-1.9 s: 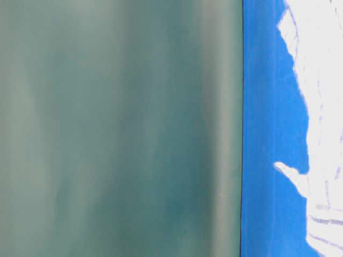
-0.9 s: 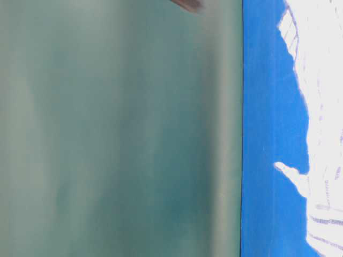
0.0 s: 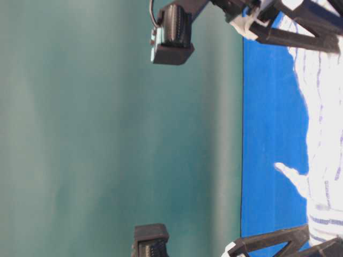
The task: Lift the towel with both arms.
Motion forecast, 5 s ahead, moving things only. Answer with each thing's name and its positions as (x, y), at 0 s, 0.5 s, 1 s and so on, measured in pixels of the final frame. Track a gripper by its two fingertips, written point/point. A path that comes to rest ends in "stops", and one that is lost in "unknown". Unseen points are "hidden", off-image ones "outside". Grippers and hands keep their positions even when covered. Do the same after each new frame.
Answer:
white towel with blue stripes: (325, 131) (325, 133) (255, 130) (153, 143) (102, 147) (126, 148) (265, 144) (295, 143) stops
right gripper: (338, 48)/(342, 30) (337, 56)/(342, 54) (229, 72)/(235, 70) (101, 98)/(106, 95) (46, 105)/(55, 101) (30, 107)/(40, 103) (72, 102)/(78, 99) (175, 83)/(180, 79) (267, 80)/(272, 76) (291, 81)/(296, 77) (296, 82)/(302, 78)
left gripper: (308, 230)/(341, 241) (323, 232)/(329, 236) (205, 243)/(211, 247) (70, 255)/(75, 256) outside outside (72, 247)/(80, 251) (172, 231)/(186, 238) (258, 213)/(281, 219) (287, 210)/(306, 215) (304, 211)/(313, 215)

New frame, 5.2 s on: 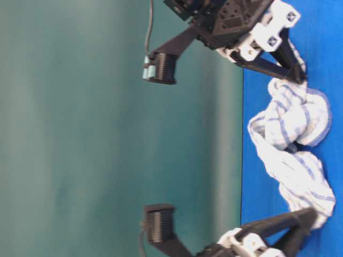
white towel with blue stripes: (294, 141) (235, 147) (168, 152) (91, 153) (99, 151) (182, 144) (264, 138) (299, 135) (299, 135) (299, 139) (299, 142)
right gripper: (299, 82)/(304, 79) (195, 81)/(201, 78) (92, 78)/(100, 75) (21, 72)/(29, 69) (16, 73)/(22, 69) (55, 71)/(62, 68) (95, 70)/(102, 66) (176, 72)/(188, 68) (286, 76)/(307, 73) (334, 87)/(342, 84) (335, 96)/(339, 93)
left gripper: (311, 211)/(316, 215) (201, 231)/(206, 236) (113, 248)/(118, 253) outside outside outside (102, 251)/(110, 255) (157, 242)/(169, 246) (250, 225)/(271, 229) (291, 213)/(315, 215) (303, 208)/(309, 213)

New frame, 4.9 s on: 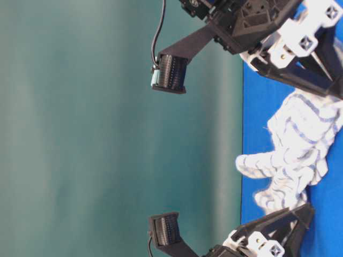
white towel with blue stripes: (300, 142) (297, 141) (219, 144) (133, 141) (72, 136) (114, 132) (224, 128) (300, 145) stops
right gripper: (339, 97)/(342, 95) (322, 91)/(328, 87) (179, 83)/(185, 80) (71, 75)/(77, 72) (1, 69)/(6, 66) (1, 69)/(9, 65) (5, 67)/(16, 61) (46, 62)/(56, 55) (183, 47)/(193, 44) (273, 45)/(295, 41) (302, 44)/(323, 41)
left gripper: (308, 206)/(313, 211) (288, 214)/(293, 218) (182, 234)/(187, 239) outside outside outside (6, 254)/(13, 256) (49, 243)/(59, 248) (191, 204)/(207, 215) (296, 187)/(329, 192) (328, 182)/(342, 193)

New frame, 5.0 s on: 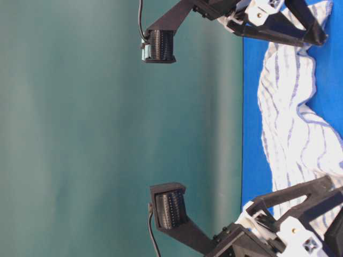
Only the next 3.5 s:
white towel with blue stripes: (300, 145) (299, 143) (270, 143) (198, 150) (135, 157) (163, 157) (254, 152) (293, 151)
right gripper: (303, 44)/(324, 41) (305, 45)/(314, 42) (221, 56)/(226, 54) (97, 60)/(102, 58) (28, 67)/(32, 64) (1, 70)/(6, 65) (3, 71)/(11, 62) (36, 64)/(42, 58)
left gripper: (329, 182)/(342, 193) (336, 188)/(342, 192) (238, 205)/(243, 210) (86, 249)/(91, 253) outside outside outside outside

